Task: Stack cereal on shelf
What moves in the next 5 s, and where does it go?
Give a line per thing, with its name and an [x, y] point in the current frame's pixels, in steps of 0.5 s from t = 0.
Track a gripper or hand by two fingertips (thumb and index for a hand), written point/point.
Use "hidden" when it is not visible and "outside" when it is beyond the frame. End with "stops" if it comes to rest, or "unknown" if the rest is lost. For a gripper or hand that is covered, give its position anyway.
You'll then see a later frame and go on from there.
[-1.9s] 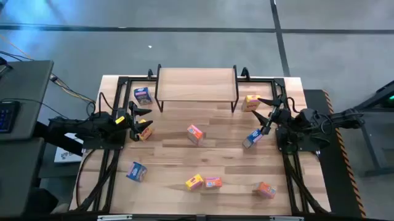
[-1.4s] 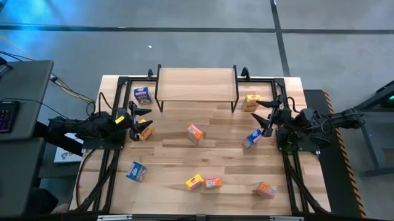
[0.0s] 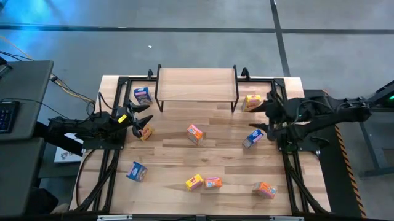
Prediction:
blue cereal box: [253, 138] [253, 138] [253, 138] [253, 138] [253, 138] [253, 138] hidden hidden [246, 114] [238, 89] [230, 65]
robot's right gripper: [248, 125]/[248, 113] [250, 136]/[249, 125] [251, 141]/[250, 130] [253, 143]/[251, 133] [254, 144]/[251, 133] [254, 144]/[251, 134] [253, 143]/[251, 136] [251, 142]/[250, 135] [238, 135]/[238, 127] [229, 105]/[229, 97] [227, 71]/[230, 62]

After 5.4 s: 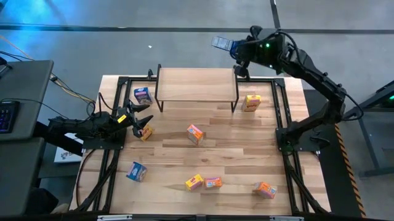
blue cereal box: [224, 45] [222, 51] [223, 65] [225, 74] [227, 74] [227, 74] [226, 74] [226, 74] [227, 73] stops
hand on the right: outside outside [265, 219]/[268, 214] outside outside outside outside [260, 219]/[263, 214] [258, 217]/[262, 211] [257, 216]/[261, 208] [257, 215]/[262, 206]
robot's right gripper: [230, 51]/[234, 43] [228, 57]/[231, 49] [227, 69]/[229, 62] [229, 78]/[230, 71] [230, 77]/[232, 70] [230, 78]/[231, 71] [228, 77]/[230, 69] [227, 75]/[229, 67] [225, 76]/[227, 68] [224, 75]/[225, 65] [223, 69]/[225, 59]

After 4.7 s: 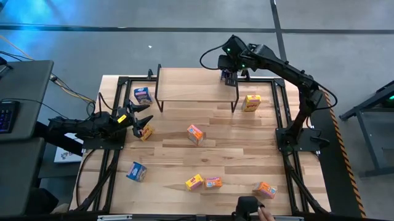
hand on the right: [256, 215]/[260, 207] [261, 217]/[265, 210] [266, 220]/[269, 215] outside outside outside outside outside outside outside outside
robot's left gripper: [150, 106]/[153, 116] [150, 106]/[153, 116] [150, 106]/[153, 116] [150, 106]/[153, 116] [150, 106]/[153, 116] [150, 106]/[153, 116] [150, 106]/[153, 116] [150, 106]/[153, 116] [146, 102]/[148, 112] [144, 97]/[148, 106] [145, 93]/[151, 101]
robot's right gripper: [224, 74]/[225, 63] [224, 67]/[226, 56] [225, 71]/[227, 60] [226, 86]/[227, 74] [234, 102]/[235, 90] [237, 109]/[240, 99] [228, 115]/[230, 105] [225, 114]/[228, 104] stops

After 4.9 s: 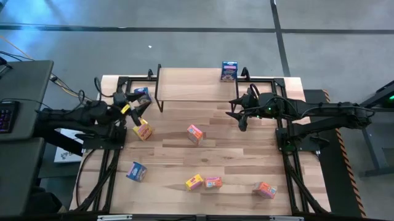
yellow cereal box: [143, 130] [143, 130] [143, 130] [143, 130] [143, 130] [143, 130] [143, 130] [143, 130] [155, 114] [164, 85] [168, 78]
robot's left gripper: [146, 93]/[151, 101] [141, 99]/[148, 104] [139, 112]/[146, 117] [137, 119]/[144, 124] [138, 122]/[146, 127] [138, 124]/[147, 129] [139, 126]/[146, 130] [142, 126]/[146, 129] [151, 110]/[155, 114] [158, 81]/[160, 86] [166, 64]/[168, 70]

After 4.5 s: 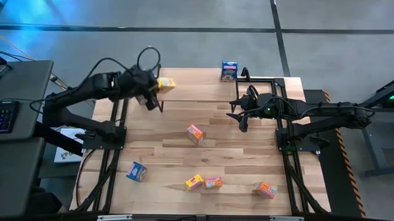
yellow cereal box: [164, 85] [168, 78] [172, 71] [172, 68] [171, 74] [171, 76] [169, 72] stops
robot's left gripper: [158, 81]/[160, 86] [166, 64]/[168, 70] [172, 65]/[173, 70] [170, 66]/[171, 72] [167, 70]/[168, 75] [169, 73]/[169, 78] [168, 69]/[168, 75] [168, 68]/[169, 74] [169, 68]/[169, 76] [168, 66]/[169, 74] [170, 63]/[171, 72]

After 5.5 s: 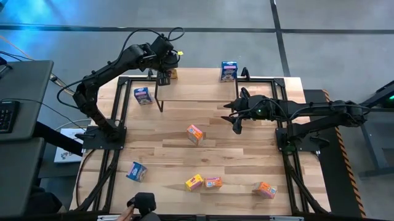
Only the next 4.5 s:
robot's left gripper: [169, 62]/[170, 72] [168, 59]/[170, 69] [167, 52]/[169, 63] [165, 57]/[168, 67] [165, 60]/[168, 70] [166, 70]/[169, 80] [161, 85]/[164, 95] [161, 96]/[163, 105] [163, 103]/[165, 113] [163, 100]/[165, 110]
robot's right gripper: [221, 117]/[223, 107] [221, 117]/[223, 107] [221, 117]/[223, 107] [220, 115]/[222, 106] [219, 114]/[222, 105] [219, 119]/[221, 108] [217, 119]/[220, 108] [216, 113]/[218, 103] [214, 109]/[216, 97] [199, 113]/[204, 102]

